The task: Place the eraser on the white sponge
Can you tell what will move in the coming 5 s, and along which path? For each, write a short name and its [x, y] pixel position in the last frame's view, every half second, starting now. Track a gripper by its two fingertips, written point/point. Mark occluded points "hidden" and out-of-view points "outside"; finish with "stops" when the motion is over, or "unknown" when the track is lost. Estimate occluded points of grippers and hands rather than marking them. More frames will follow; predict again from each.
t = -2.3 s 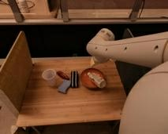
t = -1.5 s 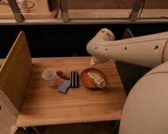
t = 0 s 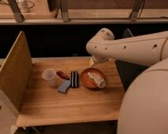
robot's right gripper: [93, 66]/[109, 62] [82, 66]/[96, 61] [78, 65]/[93, 60] [72, 69]/[85, 63] [70, 71]/[83, 64] [71, 70]/[84, 63] [70, 72]/[81, 66] [70, 72]/[81, 66] [73, 72]/[84, 66] [70, 72]/[81, 65] [69, 76]/[79, 70]

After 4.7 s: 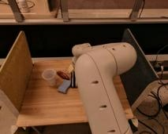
black eraser with white stripes: [75, 79] [75, 79] [75, 79] [75, 79] [75, 80] [74, 74] [72, 74] [68, 78] [64, 80] [63, 82] [61, 83]
robot's right gripper: [70, 74]/[80, 68] [69, 76]/[79, 72] [69, 79]/[79, 75] [70, 79]/[78, 76] [72, 78]/[75, 76] [72, 69]/[75, 68] [69, 67]/[72, 65] [64, 73]/[67, 71] [59, 77]/[62, 75] [56, 79]/[65, 73] [55, 80]/[66, 72]

